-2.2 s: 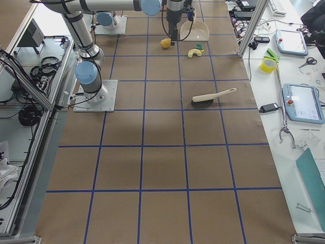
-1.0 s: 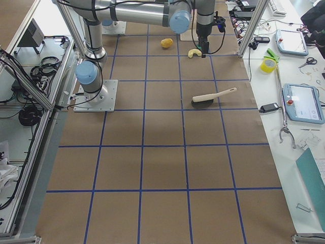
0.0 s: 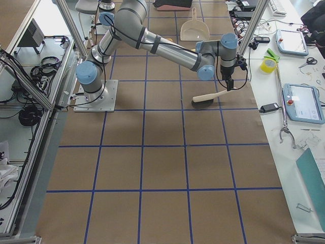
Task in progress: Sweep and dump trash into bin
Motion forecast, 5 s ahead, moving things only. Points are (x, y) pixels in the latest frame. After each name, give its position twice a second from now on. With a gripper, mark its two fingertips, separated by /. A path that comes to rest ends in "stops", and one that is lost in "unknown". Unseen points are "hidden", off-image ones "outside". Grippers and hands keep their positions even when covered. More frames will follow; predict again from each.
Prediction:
beige hand brush with black bristles: (209, 99) (209, 99) (209, 99) (209, 99) (209, 99) (209, 99) (209, 99) (210, 97) (211, 88) (211, 76) (209, 63)
robot's left gripper: (182, 0)/(193, 1) (190, 8)/(201, 8) (190, 15)/(201, 15) (192, 15)/(202, 15) (193, 16)/(203, 16) (195, 17)/(200, 17) (196, 14)/(200, 14) (197, 12)/(200, 12) (196, 16)/(199, 15) (194, 18)/(198, 17) (193, 19)/(197, 18)
robot's right gripper: (224, 81)/(228, 91) (225, 85)/(230, 95) (225, 86)/(231, 96) (225, 87)/(231, 96) (226, 89)/(230, 96) (226, 91)/(229, 97) (226, 92)/(229, 96) (227, 92)/(229, 95) (230, 86)/(232, 89) (230, 69)/(230, 72) (227, 59)/(227, 62)

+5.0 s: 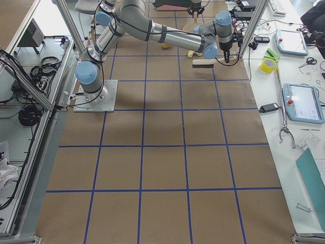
beige hand brush with black bristles: (209, 63) (206, 58) (202, 56) (200, 53) (199, 48) (199, 42) (199, 37) (195, 38) (189, 39) (184, 41) (178, 44)
beige dustpan: (196, 32) (196, 32) (196, 32) (196, 32) (196, 32) (196, 32) (196, 32) (195, 31) (194, 31) (190, 30) (182, 29)
pale yellow curved bread piece: (194, 53) (194, 53) (195, 52) (195, 52) hidden hidden hidden hidden hidden (192, 32) hidden
robot's left gripper: (193, 19)/(197, 18) (193, 19)/(197, 19) (193, 20)/(197, 19) (193, 20)/(197, 19) (193, 20)/(197, 19) (193, 19)/(197, 19) (193, 19)/(197, 19) (193, 19)/(197, 19) (193, 19)/(197, 19) (192, 16)/(195, 16) (183, 13)/(187, 13)
robot's right gripper: (227, 59)/(227, 62) (225, 57)/(225, 59) (218, 56)/(218, 59) (219, 53)/(219, 56) (219, 49)/(218, 52) (218, 42)/(217, 45) (214, 37)/(213, 40) (213, 38)/(212, 40) (210, 39)/(209, 41) (200, 45)/(199, 48) (190, 47)/(189, 50)

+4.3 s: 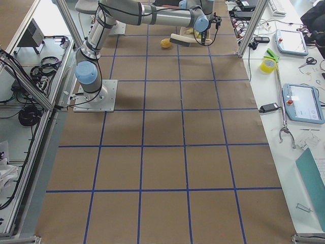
beige hand brush with black bristles: (186, 41) (180, 43) (175, 45) (170, 47) (170, 46) (171, 44) (175, 40) (178, 35) (176, 35) (174, 35) (174, 38)
beige dustpan: (193, 30) (185, 29) (176, 28) (170, 27) (170, 29) (170, 30) (171, 30) (172, 30) stops
yellow-orange potato-like lump: (167, 43) (167, 43) (167, 43) (167, 43) (167, 42) (167, 42) hidden hidden hidden hidden (173, 29)
robot's left gripper: (193, 18)/(197, 18) (186, 13)/(190, 13) (177, 13)/(181, 13) (171, 17)/(174, 16) stops
robot's right gripper: (204, 43)/(203, 45) (193, 47)/(192, 50) (188, 47)/(187, 50) (188, 47)/(188, 50) (188, 47)/(187, 49) (188, 45)/(187, 48) (191, 40)/(191, 43) (193, 36)/(192, 39) (191, 36)/(190, 39) (189, 37)/(188, 40) (192, 40)/(192, 42)

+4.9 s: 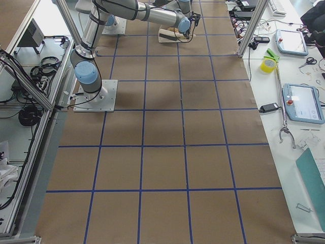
beige hand brush with black bristles: (172, 35) (181, 50) (191, 64) (198, 80) (203, 96) (205, 98) stops
beige dustpan: (172, 30) (177, 21) (182, 12) (184, 8) hidden hidden hidden hidden hidden hidden hidden
yellow-orange potato-like lump: (172, 30) (177, 22) (183, 14) (186, 9) hidden hidden hidden hidden hidden hidden hidden
robot's left gripper: (171, 18)/(174, 18) (171, 19)/(175, 18) (178, 8)/(182, 7) outside outside outside outside outside outside outside outside
robot's right gripper: (191, 38)/(190, 41) (199, 47)/(199, 49) (209, 61)/(209, 64) (218, 80)/(219, 83) (223, 94)/(224, 97) (225, 96)/(225, 100) (226, 98)/(227, 101) (226, 98)/(226, 102) (225, 98)/(226, 102) stops

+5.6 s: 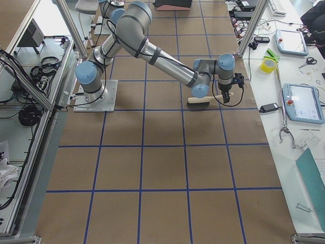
beige dustpan: hidden hidden hidden (193, 9) (195, 18) (196, 27) (196, 29) (195, 30) stops
robot's left gripper: outside outside outside outside (192, 11)/(196, 11) (192, 17)/(196, 16) (192, 18)/(196, 18) (192, 19)/(196, 19) (192, 19)/(195, 19) (190, 17)/(198, 17) (192, 11)/(202, 13)
robot's right gripper: (223, 95)/(225, 104) (224, 97)/(226, 105) (224, 97)/(226, 105) (222, 88)/(224, 97) (210, 66)/(213, 75) (192, 43)/(195, 52) (183, 35)/(186, 43) (179, 34)/(182, 42) stops

